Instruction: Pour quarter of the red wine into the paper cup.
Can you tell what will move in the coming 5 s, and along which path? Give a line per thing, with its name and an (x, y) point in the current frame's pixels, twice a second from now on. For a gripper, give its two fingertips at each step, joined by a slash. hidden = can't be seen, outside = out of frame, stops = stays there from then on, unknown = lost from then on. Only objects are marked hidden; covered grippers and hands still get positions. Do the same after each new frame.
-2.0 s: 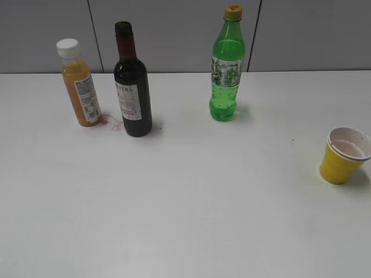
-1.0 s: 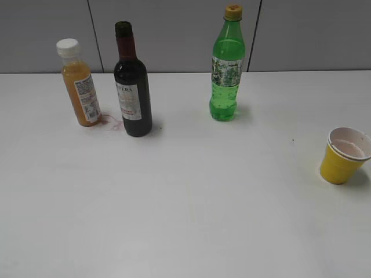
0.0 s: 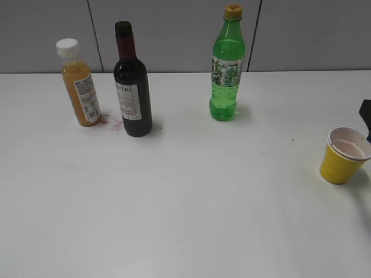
yellow paper cup: (345, 155) (345, 155) (345, 155) (345, 155) (345, 155) (343, 151) (330, 143) (269, 123) (208, 132) (160, 152) (164, 157)
robot's right gripper: outside (350, 162)/outside (333, 172)/outside (323, 174)/(358, 177) (317, 164)/(350, 167) (320, 160)/(345, 163) (308, 152)/(332, 151) (234, 138)/(247, 124) (180, 156)/(185, 138) (138, 177)/(143, 156) (149, 185)/(154, 164)

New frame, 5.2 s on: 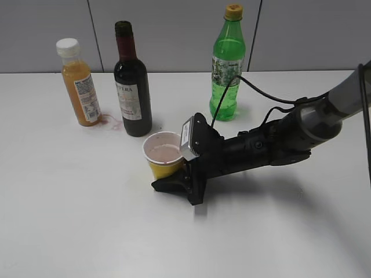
yellow paper cup: (165, 159) (175, 157) (177, 160) stops
robot's right gripper: (151, 185)/(155, 165) (160, 183)/(164, 164) (166, 191)/(169, 163) (198, 181)/(204, 156) (215, 109)/(234, 93) (324, 11)/outside outside outside outside outside outside

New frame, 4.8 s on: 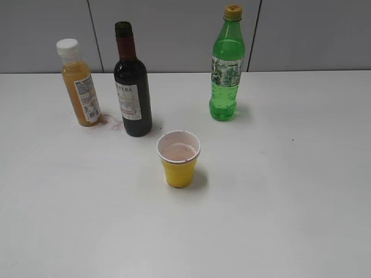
robot's left gripper: outside outside outside outside outside outside outside (39, 59)/(69, 74) (80, 93)/(105, 107) (105, 95)/(130, 108) (114, 99)/(140, 110)

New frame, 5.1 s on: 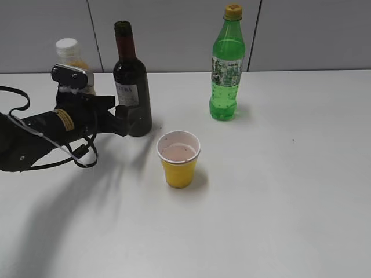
red wine bottle: (132, 85) (132, 85) (130, 83) (127, 80) (123, 77) (100, 84) (71, 95) (70, 102) (69, 108) (71, 114) (84, 115)
robot's left gripper: (116, 99)/(142, 110) (132, 93)/(157, 105) (137, 93)/(158, 103) (143, 94)/(161, 105) (132, 90)/(152, 100) (113, 93)/(134, 106) (73, 106)/(101, 118) (61, 107)/(91, 124) (54, 106)/(81, 127) (58, 107)/(82, 131) (71, 97)/(89, 123)

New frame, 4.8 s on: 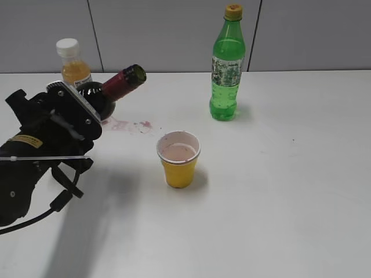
red wine bottle: (78, 113) (93, 119) (93, 125) (93, 126) (93, 126) (96, 110) (98, 92) (88, 69) (86, 69) (107, 82) (113, 102)
robot's left gripper: (63, 99)/(84, 125) (79, 104)/(92, 130) (78, 103)/(86, 131) (80, 103)/(83, 131) (80, 103)/(83, 131) (95, 100)/(107, 127) (93, 92)/(120, 111) (81, 72)/(113, 81) (95, 78)/(119, 89) (121, 95)/(139, 108) (123, 105)/(141, 120)

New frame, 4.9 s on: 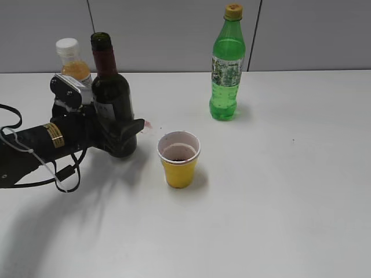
robot's left gripper: (123, 106)/(141, 121) (124, 112)/(141, 126) (125, 109)/(145, 126) (113, 86)/(138, 105) (89, 20)/(120, 43) outside/(57, 17) outside outside outside outside outside

